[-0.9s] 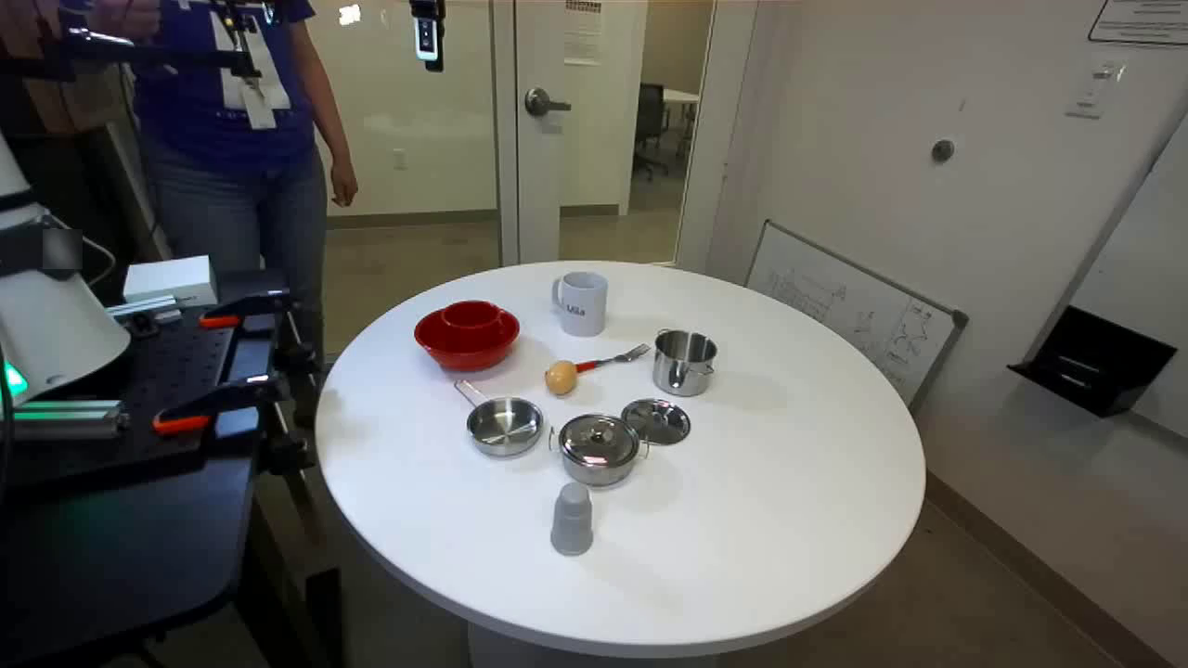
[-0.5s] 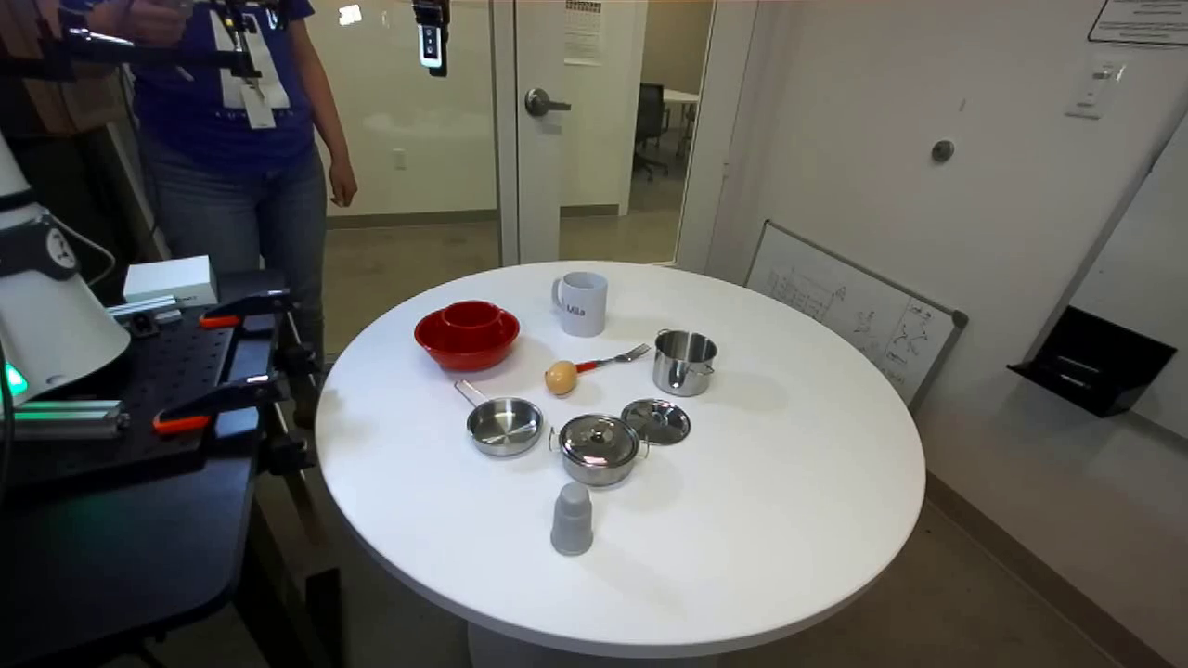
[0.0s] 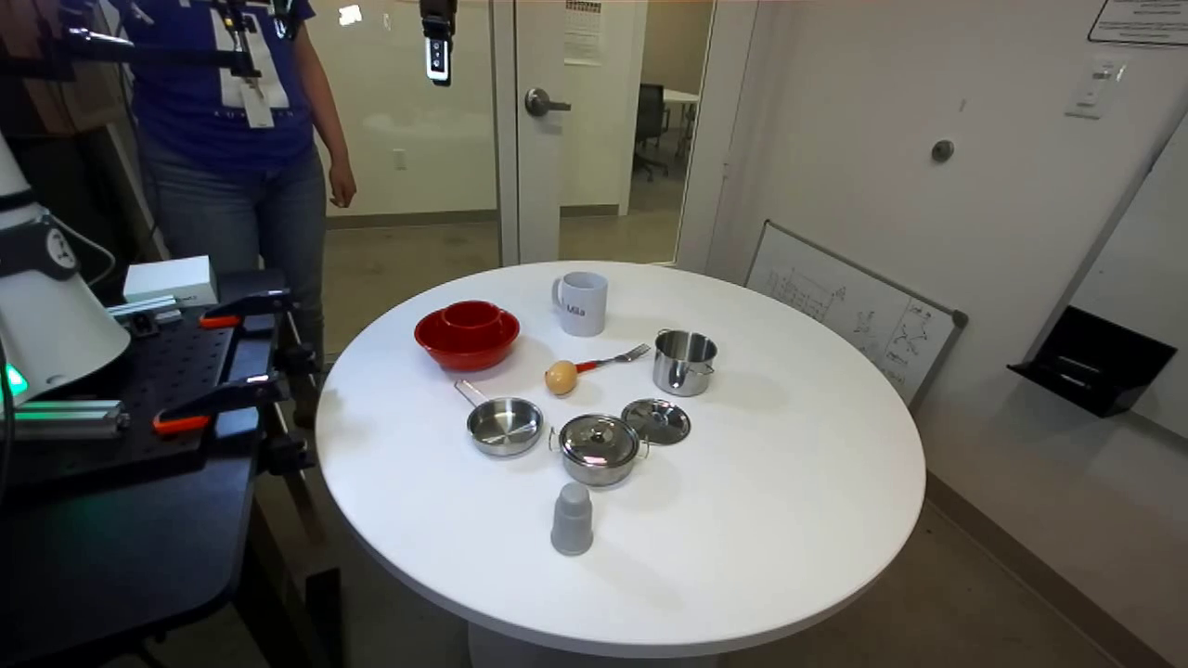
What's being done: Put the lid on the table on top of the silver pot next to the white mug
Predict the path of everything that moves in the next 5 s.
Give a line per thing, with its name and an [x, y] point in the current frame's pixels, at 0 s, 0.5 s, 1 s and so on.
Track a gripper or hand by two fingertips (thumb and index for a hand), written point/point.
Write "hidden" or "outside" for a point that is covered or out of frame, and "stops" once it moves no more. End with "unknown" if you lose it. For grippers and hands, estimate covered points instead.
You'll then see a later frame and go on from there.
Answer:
human hand on the left: [136, 4]/[148, 17] [174, 7]/[186, 24] [187, 25]/[186, 52] [111, 21]/[119, 39] [128, 12]/[138, 28] [145, 4]/[158, 17] [156, 5]/[169, 24] [164, 6]/[177, 31] [175, 14]/[185, 38] [170, 15]/[180, 40] [164, 15]/[174, 39]
gripper: [442, 80]/[446, 87] [489, 160]/[494, 154] [535, 240]/[537, 224] [551, 266]/[554, 247] [558, 290]/[561, 266] [602, 342]/[596, 314] [634, 382]/[627, 351] [652, 412]/[647, 378] [660, 424]/[656, 388] [657, 423]/[655, 392] [653, 422]/[652, 410]

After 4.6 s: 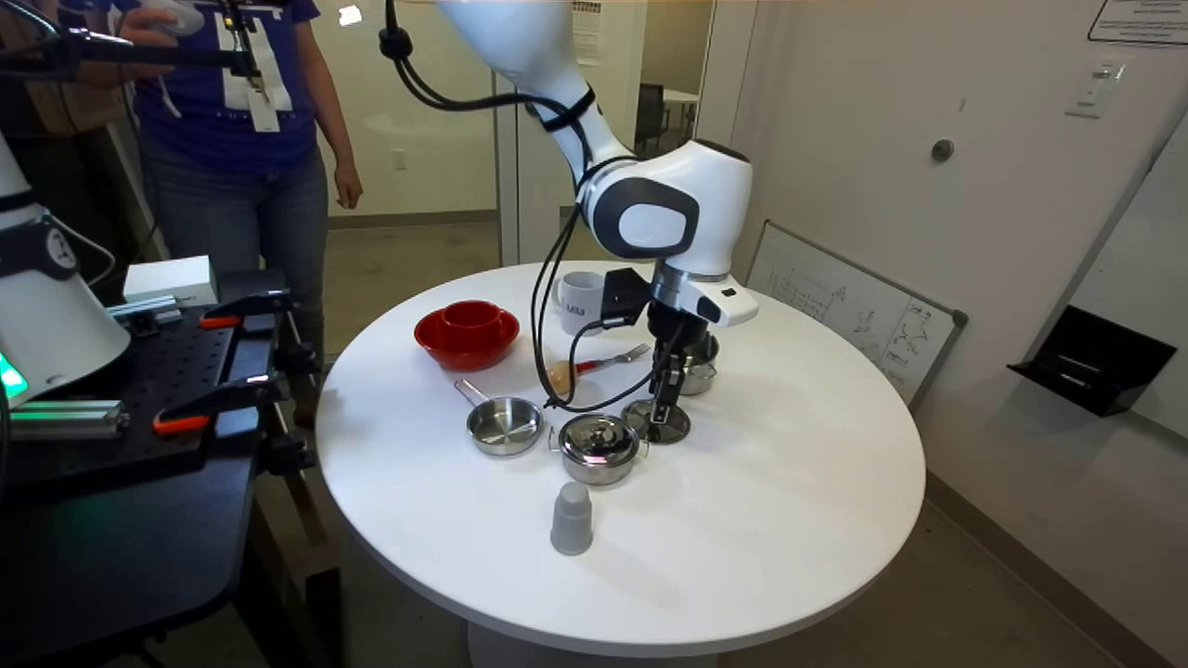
round steel lid: [655, 421] [656, 421] [658, 421] [667, 416] [687, 372] [685, 335] [663, 321] [672, 336] stops
human hand on the left: [169, 15]/[178, 41] [163, 15]/[173, 39] [152, 15]/[163, 38] [112, 18]/[120, 40] [99, 6]/[109, 24] [134, 3]/[145, 16] [215, 0]/[226, 9] [221, 0]/[235, 13] [227, 2]/[247, 15] [233, 2]/[258, 15] [235, 3]/[259, 16]
gripper: [658, 422]/[656, 395] [651, 421]/[651, 415] [652, 419]/[652, 419] [658, 420]/[658, 419] [687, 373]/[687, 373] [680, 328]/[680, 327] [659, 322]/[659, 321] [665, 336]/[665, 336] [672, 340]/[672, 340] stops

